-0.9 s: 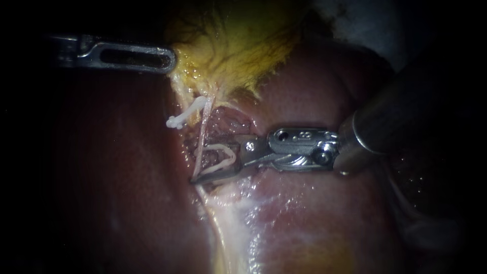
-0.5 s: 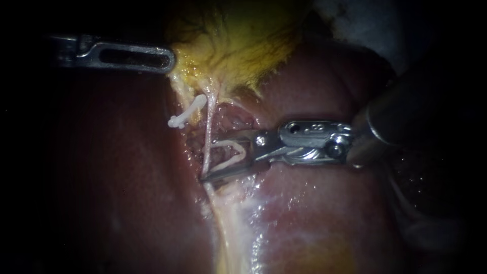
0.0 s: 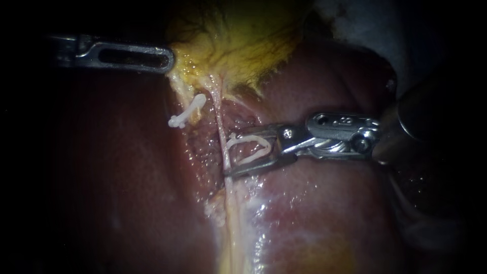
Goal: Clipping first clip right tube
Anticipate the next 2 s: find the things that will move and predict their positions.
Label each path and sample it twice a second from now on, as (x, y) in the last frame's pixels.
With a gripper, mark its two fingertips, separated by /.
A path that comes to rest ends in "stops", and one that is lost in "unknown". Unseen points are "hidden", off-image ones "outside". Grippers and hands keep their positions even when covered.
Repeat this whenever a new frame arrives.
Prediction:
white surgical clip: (247, 150) (253, 174) (236, 182) (225, 194) (221, 202)
right gripper: (225, 174)/(229, 137) (237, 200)/(232, 163) (221, 208)/(214, 174) (213, 219)/(202, 188) (211, 227)/(198, 197)

